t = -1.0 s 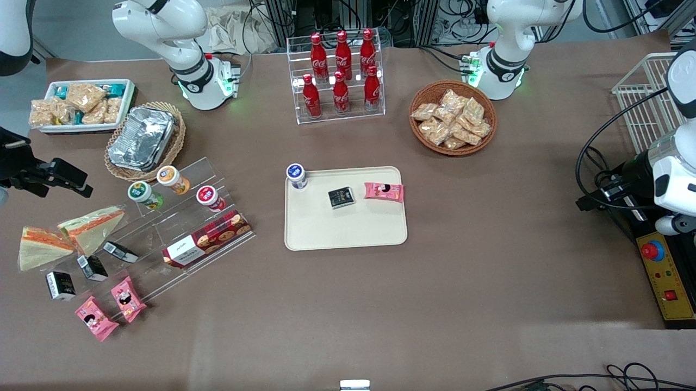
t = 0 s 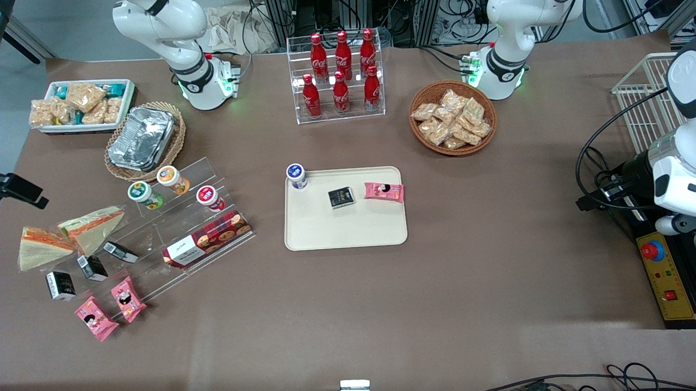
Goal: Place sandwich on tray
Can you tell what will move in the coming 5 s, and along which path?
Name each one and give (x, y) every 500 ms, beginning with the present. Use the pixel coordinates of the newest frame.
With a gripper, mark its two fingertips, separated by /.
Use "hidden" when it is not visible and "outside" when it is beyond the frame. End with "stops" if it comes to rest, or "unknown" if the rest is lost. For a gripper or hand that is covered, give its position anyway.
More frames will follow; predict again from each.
wrapped triangular sandwich: (42, 247) (42, 247) (42, 247) (42, 247) (42, 247) (42, 247) (44, 248) (37, 233) (53, 212) (84, 191) (174, 195)
gripper: (7, 197)/(47, 204) outside/(18, 221) outside/(8, 237) (2, 216)/(8, 245) (13, 226)/(16, 255) (30, 232)/(35, 259) (43, 246)/(47, 259) (40, 233)/(45, 243) (18, 196)/(22, 202) (71, 190)/(75, 197) (173, 197)/(176, 205)

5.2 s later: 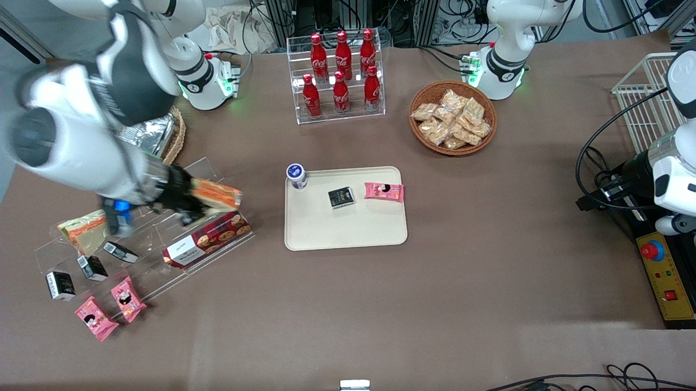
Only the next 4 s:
wrapped triangular sandwich: (211, 199) (282, 219) (317, 227) (335, 226) (342, 225) stops
gripper: (206, 201)/(209, 209) (279, 221)/(281, 229) (317, 228)/(319, 235) (334, 228)/(335, 235) (344, 222)/(345, 228) (342, 223)/(344, 238) (337, 216)/(343, 241) (323, 201)/(338, 226) (270, 196)/(297, 216)

